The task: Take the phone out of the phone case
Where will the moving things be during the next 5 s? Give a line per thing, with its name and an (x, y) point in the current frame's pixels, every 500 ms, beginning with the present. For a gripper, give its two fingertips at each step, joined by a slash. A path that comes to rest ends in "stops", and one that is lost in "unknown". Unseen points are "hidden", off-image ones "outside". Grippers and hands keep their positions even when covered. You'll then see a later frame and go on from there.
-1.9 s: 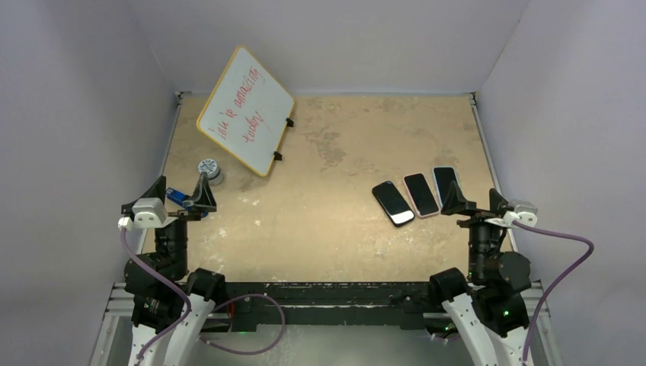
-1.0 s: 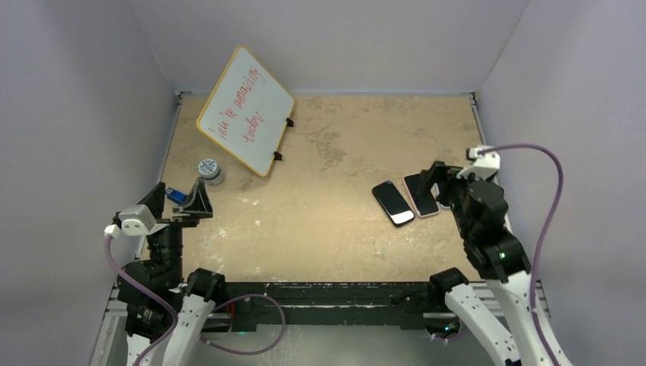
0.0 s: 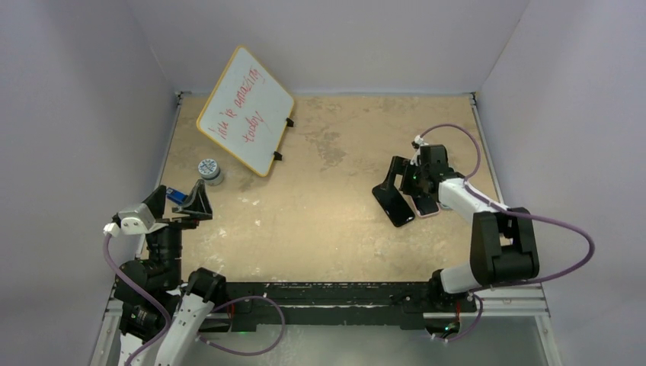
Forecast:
black smartphone: (393, 203) (393, 203) (382, 213) (377, 216) (371, 218) (365, 220) (359, 222) (341, 216) (331, 215) stops
black phone case: (393, 203) (393, 203) (382, 213) (377, 216) (371, 218) (365, 220) (359, 222) (341, 216) (331, 215) stops
robot's left gripper: (163, 183)/(200, 178) (163, 183)/(200, 178) (163, 183)/(200, 178) (163, 183)/(200, 178) (163, 183)/(200, 178) (163, 183)/(201, 178) (166, 182)/(203, 179) (202, 171)/(236, 170) (257, 184)/(282, 182) (285, 207)/(304, 199) (298, 211)/(311, 201)
robot's right gripper: (383, 186)/(407, 192) (380, 192)/(403, 195) (366, 205)/(390, 203) (364, 212)/(388, 209) (353, 220)/(377, 213) (350, 226)/(375, 216) (347, 227)/(369, 218) (331, 220)/(350, 211) (321, 219)/(338, 209) (317, 221)/(333, 212) (316, 221)/(332, 213)

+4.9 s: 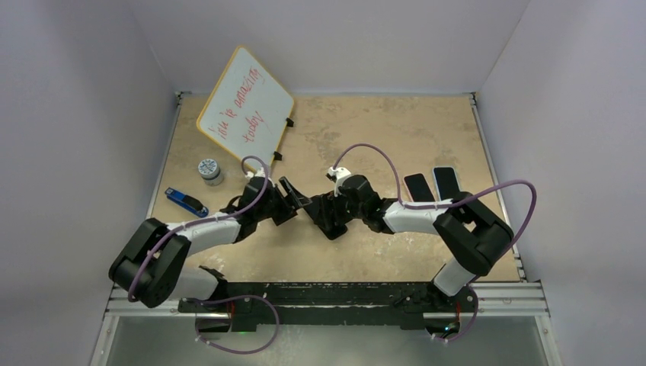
black smartphone: (326, 216) (326, 216) (327, 215) (314, 197) (297, 183) (291, 183) (291, 182) (294, 181) (299, 183) stops
black phone case: (326, 216) (326, 216) (327, 215) (314, 197) (297, 183) (291, 183) (291, 182) (294, 181) (299, 183) stops
robot's left gripper: (297, 211)/(310, 201) (309, 210)/(317, 203) (317, 202)/(319, 200) (304, 189)/(306, 188) (281, 168)/(282, 167) (275, 173)/(275, 172) (277, 173)/(276, 172) (277, 171)/(276, 171) (285, 171)/(285, 171) stops
robot's right gripper: (316, 221)/(332, 213) (316, 221)/(332, 213) (317, 219)/(333, 211) (321, 214)/(341, 201) (319, 206)/(334, 193) (311, 212)/(317, 197) (306, 212)/(309, 200) (305, 210)/(305, 209) (309, 217)/(311, 209) stops

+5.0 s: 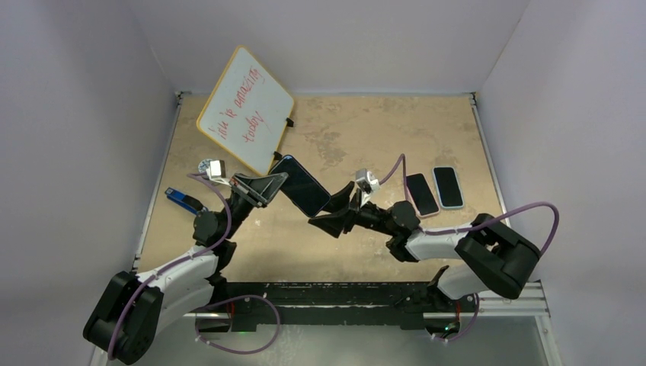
black smartphone: (301, 186) (302, 188) (306, 183) (309, 186) (312, 193) (313, 199) stops
black phone case: (301, 186) (302, 188) (306, 183) (309, 186) (312, 193) (313, 199) stops
robot's left gripper: (287, 172)/(286, 172) (289, 174)/(288, 174) (296, 168)/(296, 167) (300, 169)/(300, 169) (308, 175)/(309, 177) (310, 183)/(311, 186) (313, 187)/(313, 190) (313, 183)/(313, 185) stops
robot's right gripper: (309, 218)/(312, 204) (308, 216)/(310, 208) (309, 217)/(309, 209) (313, 214)/(315, 206) (320, 228)/(323, 212) (318, 229)/(319, 221) (318, 229)/(318, 226) (317, 227)/(317, 227) (319, 229)/(319, 219) (318, 229)/(319, 215) (320, 235)/(320, 224)

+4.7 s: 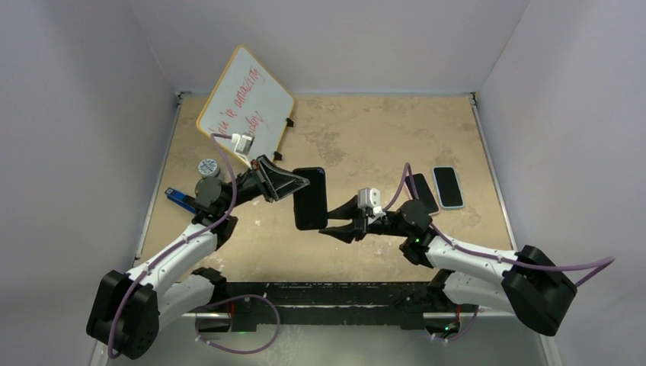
black smartphone: (310, 198) (310, 199) (310, 198) (311, 195) (314, 194) (317, 195) (322, 202) (326, 206) (331, 214) stops
black phone case: (310, 198) (310, 199) (310, 198) (311, 195) (314, 194) (317, 195) (322, 202) (326, 206) (331, 214) stops
robot's left gripper: (308, 178)/(308, 179) (310, 181)/(310, 182) (308, 179)/(308, 180) (312, 175)/(311, 177) (314, 177)/(314, 178) (317, 178)/(317, 179) (324, 186)/(324, 187) (329, 187)/(330, 188) (331, 199)/(335, 199) (312, 204)/(328, 204) (322, 211)/(343, 222)
robot's right gripper: (318, 230)/(319, 218) (321, 234)/(321, 227) (320, 227)/(319, 223) (323, 220)/(323, 217) (327, 211)/(327, 209) (327, 215)/(327, 212) (325, 205)/(326, 201) (329, 208)/(329, 207) (334, 222)/(335, 222) (338, 225)/(339, 225) (337, 219)/(338, 219)

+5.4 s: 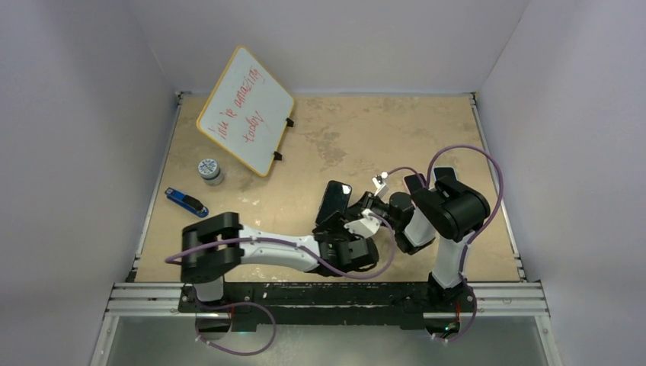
black smartphone: (333, 205) (332, 205) (331, 206) (331, 207) (328, 206) (319, 192) (295, 191) (291, 195) (286, 200) (286, 204) (286, 206)
black phone case: (333, 205) (332, 205) (331, 206) (331, 207) (330, 205) (332, 188) (338, 175) stops
robot's left gripper: (325, 219)/(342, 235) (326, 217)/(336, 229) (329, 213)/(337, 221) (327, 213)/(333, 220) (327, 211)/(329, 213) (313, 196)/(315, 198) (290, 195)/(293, 196) (289, 201)/(291, 202) (287, 205)/(288, 206) (286, 213)/(292, 218) (286, 210)/(299, 220)
robot's right gripper: (337, 212)/(337, 213) (336, 212)/(336, 213) (335, 213)/(335, 213) (334, 215)/(334, 215) (335, 214)/(335, 215) (336, 194)/(337, 195) (344, 180)/(346, 181) (349, 179)/(364, 179) (359, 180)/(374, 177) (363, 174)/(379, 172) (363, 173)/(383, 170)

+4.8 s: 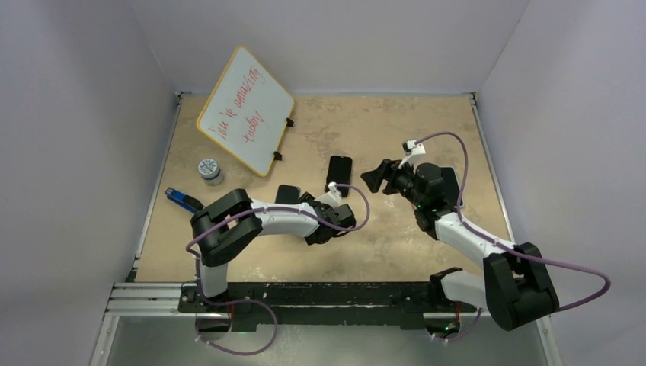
phone in pink case: (421, 195) (421, 195) (421, 195) (421, 195) (421, 195) (420, 195) (410, 196) stops
robot's left gripper: (286, 212)/(296, 220) (289, 208)/(309, 219) (275, 199)/(302, 207) (263, 198)/(292, 203) stops
robot's right gripper: (363, 174)/(380, 171) (372, 169)/(396, 168) (391, 169)/(418, 175) (407, 170)/(434, 181) (413, 171)/(436, 183) (409, 178)/(432, 189) (391, 193)/(416, 201) (392, 191)/(417, 201) (393, 184)/(417, 197) (393, 187)/(417, 200) (393, 189)/(417, 202)

